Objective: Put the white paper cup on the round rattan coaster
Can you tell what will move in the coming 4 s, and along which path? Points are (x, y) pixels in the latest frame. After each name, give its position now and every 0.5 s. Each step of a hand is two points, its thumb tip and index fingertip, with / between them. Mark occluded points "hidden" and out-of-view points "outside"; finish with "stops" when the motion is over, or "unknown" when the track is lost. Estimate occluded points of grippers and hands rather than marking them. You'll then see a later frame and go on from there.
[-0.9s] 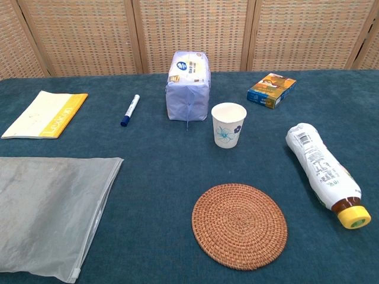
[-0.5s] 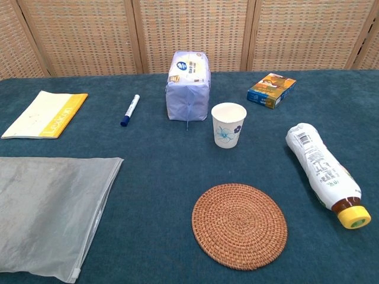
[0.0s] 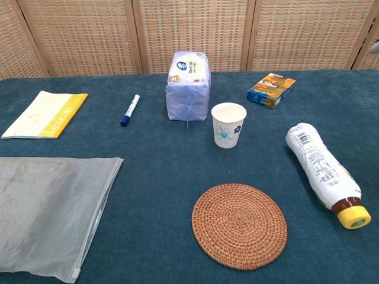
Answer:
white paper cup: (228, 125) (228, 125) (228, 125) (228, 122) (233, 125) (255, 166) (252, 195) (244, 199) (242, 198)
five-fingered robot hand: outside (282, 126)/(258, 87) (249, 130)/(232, 98) (226, 128)/(216, 102) (229, 131)/(219, 104) (257, 174)/(238, 143) (255, 205)/(234, 175) (251, 215)/(210, 171) (258, 200)/(206, 140)

